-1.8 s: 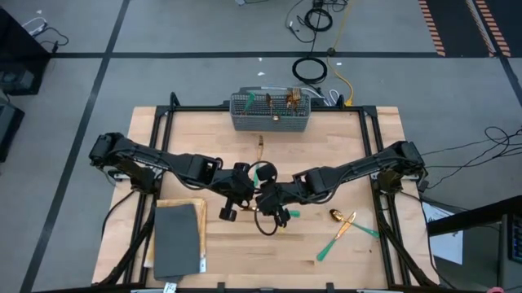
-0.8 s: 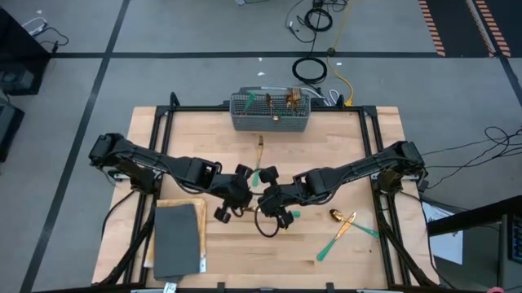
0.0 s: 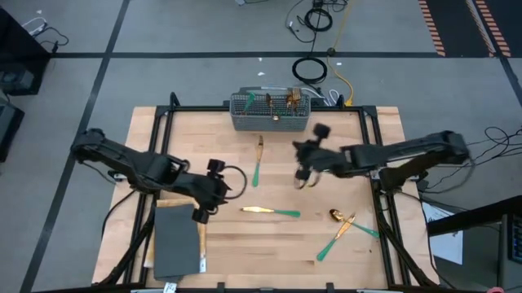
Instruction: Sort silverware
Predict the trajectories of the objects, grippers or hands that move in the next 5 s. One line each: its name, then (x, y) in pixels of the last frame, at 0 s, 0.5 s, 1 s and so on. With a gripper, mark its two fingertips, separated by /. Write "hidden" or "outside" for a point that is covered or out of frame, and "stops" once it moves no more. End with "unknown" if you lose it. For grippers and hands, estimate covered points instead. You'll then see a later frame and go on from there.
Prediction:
gold fork with green handle: (298, 148) (316, 115) (305, 101) (300, 96) (297, 97) (295, 97) (294, 100) stops
robot's left gripper: (231, 190)/(228, 201) (233, 190)/(229, 202) (230, 194)/(225, 206) (228, 194)/(223, 206) (229, 194)/(224, 206) (228, 194)/(223, 206) (227, 194)/(222, 205) (225, 204)/(218, 215) (230, 210)/(224, 221) (229, 217)/(223, 228) (229, 217)/(223, 228)
robot's right gripper: (292, 143)/(292, 143) (315, 109)/(315, 109) (301, 89)/(301, 89) (299, 92)/(299, 92) (297, 83)/(297, 83) (294, 87)/(295, 86) (293, 87)/(297, 85) (297, 101)/(301, 94) (317, 182)/(320, 177) (328, 208)/(332, 202) (329, 213)/(333, 207)

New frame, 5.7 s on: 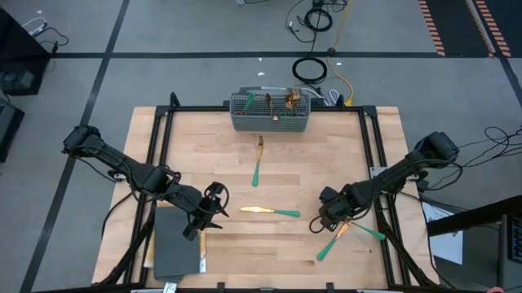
gold spoon with green handle: (359, 226) (359, 231) (362, 239) (365, 247) (368, 254) (368, 254) (367, 254) (364, 251) (350, 228) (325, 178) (299, 128)
robot's left gripper: (228, 216)/(222, 227) (228, 216)/(222, 227) (229, 216)/(222, 227) (229, 215)/(223, 226) (229, 215)/(223, 225) (229, 214)/(223, 225) (229, 214)/(223, 225) (229, 214)/(223, 225) (229, 214)/(223, 225) (231, 209)/(225, 220) (223, 202)/(218, 213)
robot's right gripper: (329, 215)/(333, 209) (332, 216)/(335, 211) (340, 224)/(344, 219) (346, 221)/(350, 216) (355, 227)/(357, 221) (352, 229)/(354, 219) (349, 232)/(351, 222) (351, 230)/(351, 229) (331, 213)/(331, 213) (305, 152)/(305, 152) (293, 92)/(293, 92)

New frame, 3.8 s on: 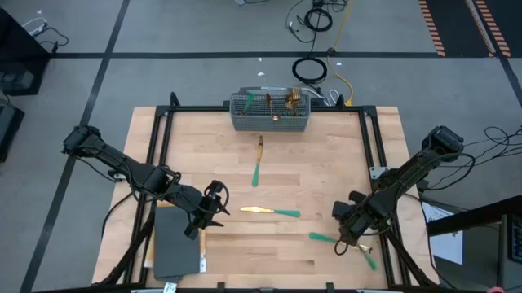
gold spoon with green handle: (360, 248) (335, 198) (309, 148) (284, 98) (282, 100) stops
robot's left gripper: (229, 214)/(223, 225) (230, 211)/(225, 222) (227, 205)/(222, 217) (219, 200)/(214, 211) (218, 199)/(214, 210) (219, 199)/(214, 210) (221, 196)/(217, 207) (223, 199)/(220, 210) (221, 201)/(218, 212) stops
robot's right gripper: (343, 223)/(343, 223) (310, 179)/(310, 179) (294, 117)/(294, 117) (292, 82)/(292, 82) (277, 96)/(277, 96) (278, 101)/(283, 96) (285, 140)/(289, 129) (281, 202)/(281, 192) (276, 214)/(275, 204) (279, 216)/(279, 208) (276, 211)/(276, 211)

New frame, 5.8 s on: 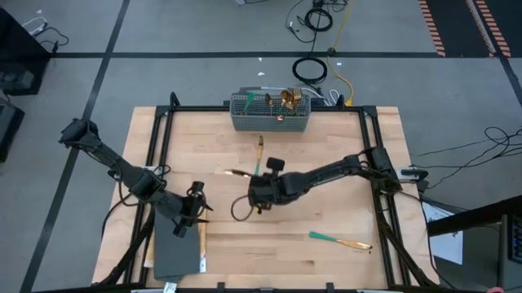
gold knife with green handle: (256, 176) (263, 134) (267, 101) (267, 96) (265, 97) (261, 100) (261, 105) stops
robot's left gripper: (213, 211)/(209, 221) (212, 209)/(209, 220) (213, 205)/(210, 216) (213, 201)/(211, 212) (213, 195)/(212, 206) (212, 194)/(211, 205) stops
robot's right gripper: (260, 178)/(260, 178) (266, 134)/(266, 134) (278, 100)/(278, 100) (271, 95)/(271, 95) (271, 93)/(271, 93) (265, 95)/(265, 95) (264, 98)/(261, 96) (259, 93)/(255, 89) (285, 82)/(286, 76) (286, 111)/(287, 108) (278, 118)/(275, 107)

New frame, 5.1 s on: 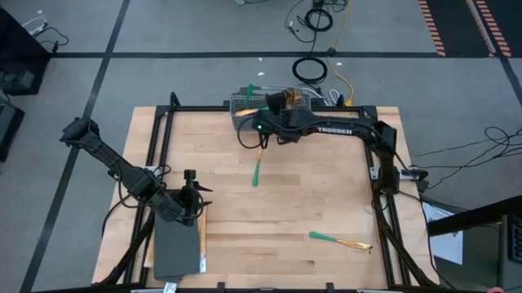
robot's right gripper: (278, 117)/(276, 106) (277, 112)/(276, 100) (277, 110)/(276, 104) (278, 105)/(278, 105) (282, 100)/(282, 100) (275, 99)/(275, 99) (272, 99)/(270, 97) (260, 94)/(256, 89) (249, 90)/(247, 84) (269, 83)/(271, 78) (274, 96)/(278, 91)

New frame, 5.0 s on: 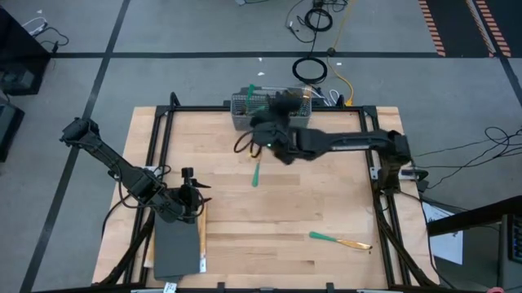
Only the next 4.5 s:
robot's right gripper: (274, 96)/(278, 91) (269, 99)/(270, 99) (262, 84)/(262, 84) (261, 121)/(261, 121) (252, 103)/(252, 103) (250, 125)/(250, 125) (255, 104)/(255, 104) (245, 90)/(245, 90) (257, 108)/(257, 102) (261, 99)/(261, 88)

